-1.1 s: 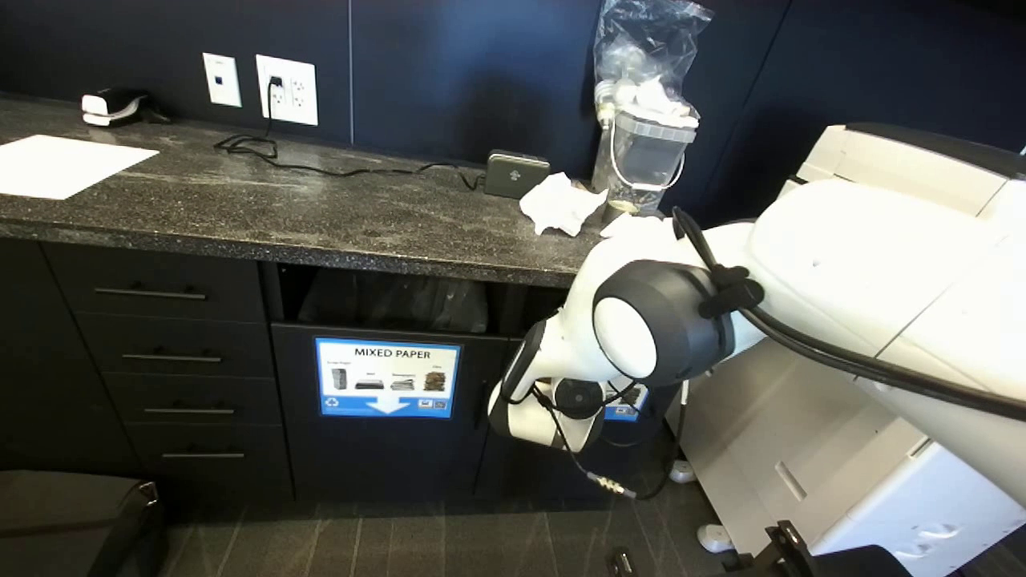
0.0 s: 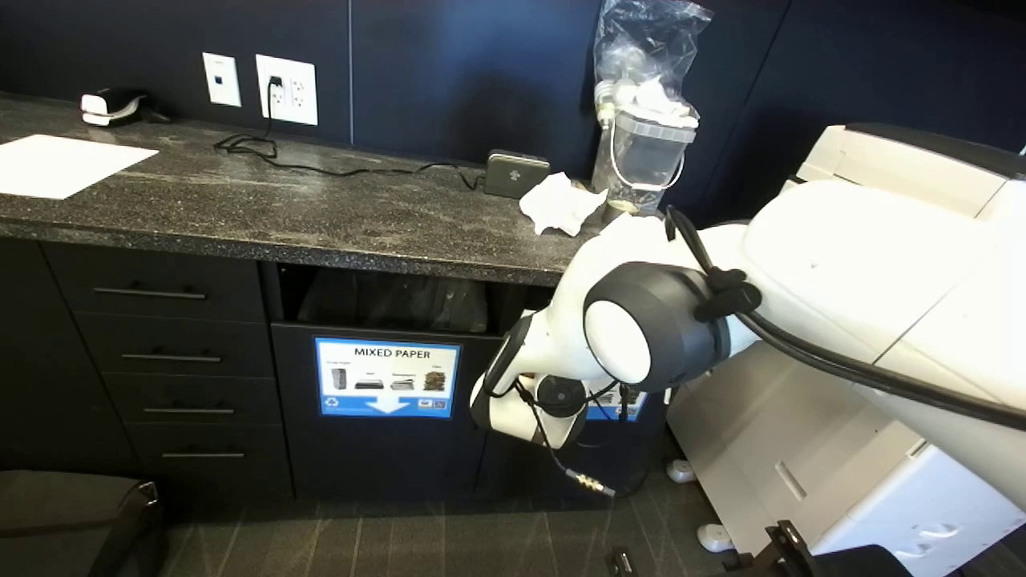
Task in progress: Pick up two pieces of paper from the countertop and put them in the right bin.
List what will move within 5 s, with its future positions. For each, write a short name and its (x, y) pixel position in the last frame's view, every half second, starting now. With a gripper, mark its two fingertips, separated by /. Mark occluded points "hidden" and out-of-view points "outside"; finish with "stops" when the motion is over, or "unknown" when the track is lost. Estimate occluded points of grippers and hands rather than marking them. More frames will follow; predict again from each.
gripper: (568, 307)/(568, 307) (568, 318)/(567, 315) (567, 325)/(553, 306) (564, 324)/(538, 298) (567, 325)/(537, 304) (569, 328)/(533, 318) (579, 331)/(542, 327) (594, 336)/(556, 334) (606, 330)/(565, 329) (654, 333)/(609, 338) (688, 304)/(646, 318)

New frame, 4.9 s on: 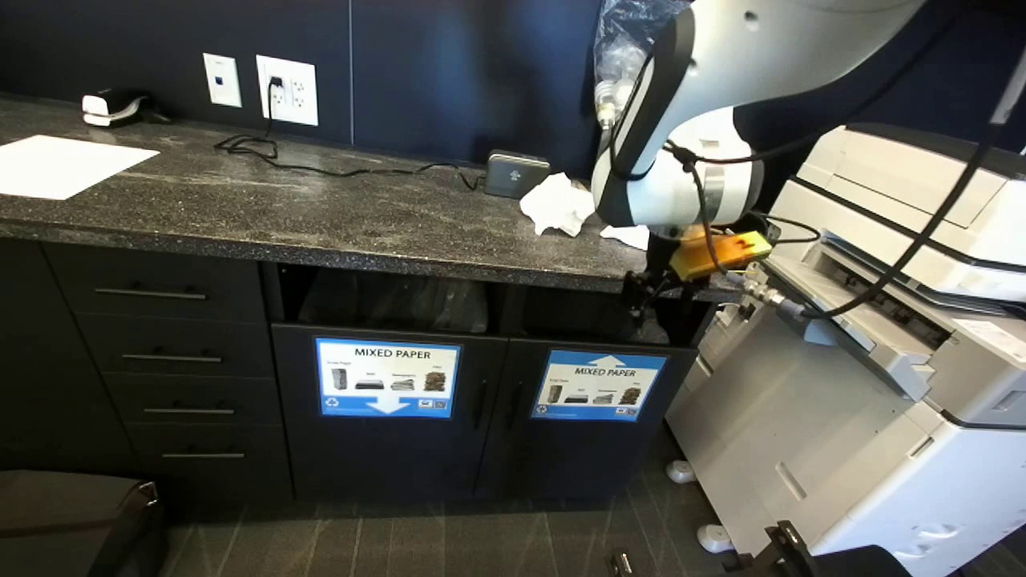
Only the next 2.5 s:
gripper: (683, 311)/(640, 324) (736, 247)/(692, 260) (836, 144)/(769, 143) (983, 146)/(874, 143) (1008, 272)/(885, 259) (1013, 304)/(888, 278)

